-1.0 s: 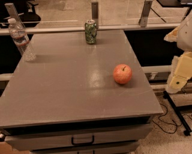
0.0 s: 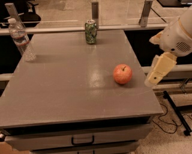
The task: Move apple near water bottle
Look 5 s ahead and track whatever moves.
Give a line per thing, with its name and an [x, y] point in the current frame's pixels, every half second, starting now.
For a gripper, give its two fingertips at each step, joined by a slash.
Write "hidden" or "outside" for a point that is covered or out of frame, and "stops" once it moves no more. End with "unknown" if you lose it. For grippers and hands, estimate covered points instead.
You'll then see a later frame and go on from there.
red apple: [122, 74] [122, 74] [122, 74] [122, 74] [122, 68] [122, 61] [122, 60] [96, 50] [70, 44] [57, 45] [49, 45]
robot gripper with yellow fingers: [148, 85]/[150, 40] [137, 87]/[142, 48] [127, 89]/[134, 55] [119, 88]/[126, 63] [118, 78]/[123, 59] [118, 71]/[124, 53] [118, 70]/[124, 52] [92, 60]/[98, 42] [66, 55]/[72, 37] [54, 54]/[59, 37] [46, 54]/[51, 38]

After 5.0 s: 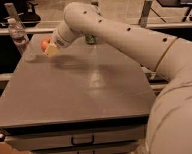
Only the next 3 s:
red apple: [49, 45] [46, 48] [35, 57] [34, 58] [33, 59] stops
robot gripper with yellow fingers: [46, 54]/[51, 38] [42, 57]/[48, 41] [32, 66]/[38, 50] [32, 67]/[39, 47] [33, 69]/[40, 45] [37, 66]/[47, 39] [50, 54]/[63, 28]

